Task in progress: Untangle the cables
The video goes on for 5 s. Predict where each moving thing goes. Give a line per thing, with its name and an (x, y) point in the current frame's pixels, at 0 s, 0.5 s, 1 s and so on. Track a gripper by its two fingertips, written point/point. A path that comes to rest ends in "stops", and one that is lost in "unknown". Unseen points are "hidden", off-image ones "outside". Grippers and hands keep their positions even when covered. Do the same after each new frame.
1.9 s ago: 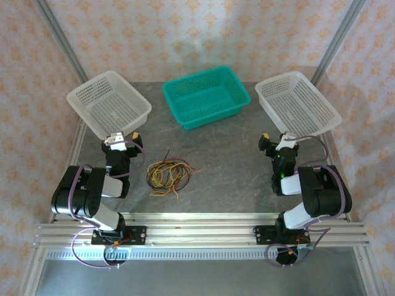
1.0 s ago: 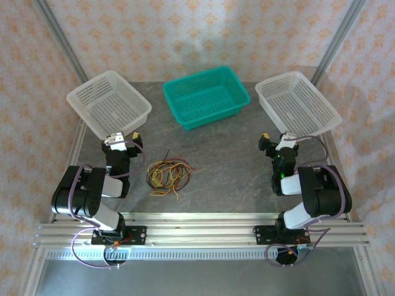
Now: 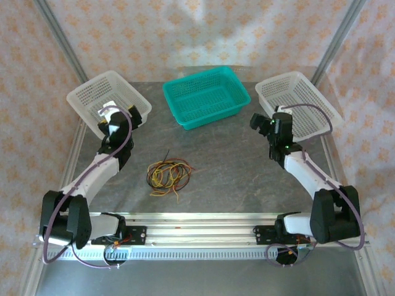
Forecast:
white plastic basket: (109, 105) (109, 105) (109, 105) (109, 105) (109, 105) (109, 105) (109, 105) (109, 105) (109, 105) (111, 104) (127, 101)
teal plastic basket: (206, 97) (206, 97) (206, 97) (206, 97) (202, 100) (205, 107) (210, 109) stops
robot's left gripper: (108, 119)/(129, 109) (122, 110)/(143, 101) (120, 109)/(139, 98) (122, 109)/(141, 98) (122, 111)/(141, 101) (122, 112)/(141, 102) (121, 113)/(140, 103) (123, 104)/(142, 94) (126, 98)/(142, 90) (135, 97)/(143, 94) (154, 103)/(160, 102)
robot's right gripper: (257, 116)/(278, 123) (224, 115)/(243, 121) (213, 105)/(231, 116) (216, 108)/(229, 115) (221, 109)/(227, 112) (232, 109)/(236, 111) (240, 102)/(246, 102) (236, 92)/(252, 94) (242, 102)/(258, 105) (243, 109)/(258, 113) (243, 111)/(258, 115)

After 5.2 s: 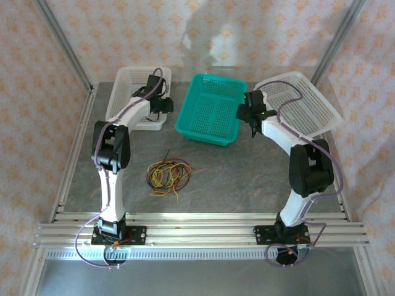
white plastic basket: (139, 99) (149, 100) stops
white plastic basket: (298, 107) (298, 107) (298, 107) (298, 107) (298, 107) (298, 107) (298, 107) (298, 107) (293, 109) (287, 111) (280, 105)
robot's left gripper: (164, 108)/(170, 108) (160, 105)/(178, 104) (167, 106)/(186, 106) (173, 107)/(190, 106) (178, 107)/(194, 107) (175, 107)/(192, 106) (175, 100)/(195, 102) (200, 117)/(219, 122) (201, 116)/(221, 121) (195, 114)/(215, 117) (180, 108)/(200, 108)
robot's right gripper: (243, 111)/(258, 115) (239, 111)/(256, 116) (238, 117)/(247, 120) (237, 113)/(242, 114) (234, 107)/(239, 108) (230, 98)/(241, 99) (260, 97)/(276, 101) (270, 109)/(286, 116) (270, 117)/(277, 119) (255, 110)/(259, 111) (242, 101)/(258, 108)

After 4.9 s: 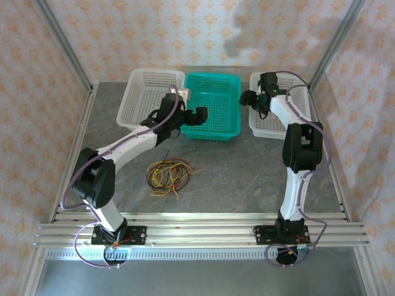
white plastic basket: (280, 105) (279, 105) (274, 105) (270, 102) (269, 97) stops
yellow cable: (170, 176) (170, 176) (170, 176) (170, 176) (170, 176) (170, 176) (170, 176) (170, 176) (173, 176) (176, 176) (179, 176)
robot's left gripper: (184, 109)/(204, 110) (165, 103)/(185, 100) (171, 107)/(190, 105) (176, 108)/(192, 106) (177, 108)/(191, 105) (173, 106)/(191, 102) (158, 110)/(180, 108) (145, 144)/(166, 139) (139, 166)/(159, 157) (142, 173)/(161, 164) (157, 173)/(174, 166)
robot's right gripper: (243, 102)/(257, 107) (236, 99)/(252, 107) (233, 102)/(248, 109) (231, 103)/(243, 108) (232, 98)/(242, 102) (230, 91)/(247, 96) (233, 88)/(252, 93) (207, 129)/(227, 129) (200, 139)/(220, 137) (203, 135)/(222, 135) (214, 130)/(233, 135)

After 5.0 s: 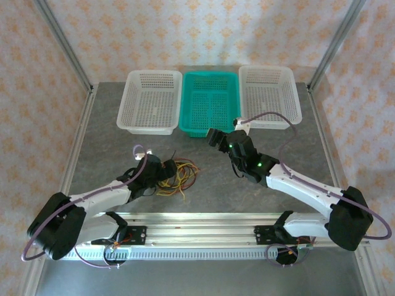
yellow cable: (178, 176) (193, 178) (207, 179) (215, 180) (215, 180) (216, 179) (219, 174) (222, 168) (224, 164) (228, 158) (237, 151)
yellow cable: (171, 179) (185, 180) (198, 180) (207, 181) stops
red cable: (180, 175) (194, 176) (208, 178) (216, 179) stops
black cable: (173, 174) (188, 175) (202, 176) (211, 176) stops
robot's left gripper: (156, 173)/(173, 165) (188, 170)/(205, 166) (185, 160)/(205, 159) (184, 159)/(204, 161) (181, 160)/(201, 162) (177, 160)/(197, 160) (174, 157)/(194, 157) (185, 163)/(204, 165) (192, 166)/(211, 169) stops
robot's right gripper: (213, 130)/(233, 135) (233, 133)/(251, 142) (233, 154)/(247, 162) (220, 166)/(229, 172) (216, 167)/(224, 172) (217, 168)/(222, 171) (218, 164)/(218, 164) (219, 157)/(219, 157) (222, 151)/(222, 151) (230, 144)/(230, 144) (239, 139)/(239, 139)

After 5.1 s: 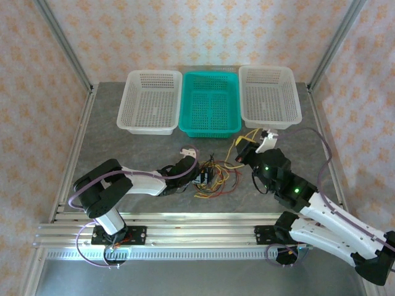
yellow cable: (239, 150) (248, 143) (256, 137) (263, 132) (259, 130) (270, 112) (268, 102) (266, 101) (264, 102) stops
robot's left gripper: (190, 167)/(210, 170) (190, 167)/(210, 170) (190, 168)/(209, 170) (186, 165)/(206, 167) (189, 145)/(209, 147) (198, 119)/(220, 120) (211, 101)/(232, 103) (219, 97)/(238, 98) (221, 99)/(240, 101) (218, 108)/(237, 112) (206, 124)/(226, 129)
robot's right gripper: (240, 138)/(240, 138) (248, 129)/(248, 129) (275, 119)/(275, 119) (261, 122)/(261, 122) (261, 117)/(261, 117) (270, 99)/(270, 99) (269, 82)/(269, 82) (262, 84)/(262, 84) (258, 85)/(265, 90) (261, 78)/(274, 88) (264, 95)/(280, 106)

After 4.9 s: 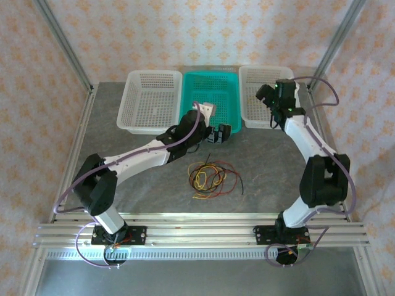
yellow cable: (206, 180) (206, 180) (206, 180) (206, 180) (206, 180) (206, 180) (206, 180) (208, 173) (209, 168) (209, 168) (206, 161)
red cable: (217, 179) (217, 179) (217, 179) (217, 179) (217, 179) (217, 179) (217, 179) (217, 175) (216, 171) (215, 173) (212, 171)
black cable: (214, 176) (214, 176) (214, 176) (214, 176) (214, 176) (214, 176) (214, 176) (213, 170) (213, 165) (213, 166) (210, 162)
robot's left gripper: (208, 121)/(228, 126) (198, 142)/(217, 148) (186, 161)/(203, 163) (178, 169)/(192, 169) (180, 172)/(190, 171) (187, 168)/(194, 168) (190, 167)/(192, 167) (192, 160)/(193, 160) (196, 153)/(196, 153) (196, 152)/(197, 152) (192, 143)/(192, 143)
robot's right gripper: (264, 92)/(280, 104) (249, 117)/(262, 123) (225, 148)/(237, 152) (210, 162)/(220, 165) (207, 167)/(215, 169) (207, 169)/(214, 171) (204, 168)/(212, 170) (205, 163)/(214, 166) (205, 154)/(218, 160) (203, 157)/(216, 164) (208, 158)/(221, 164)

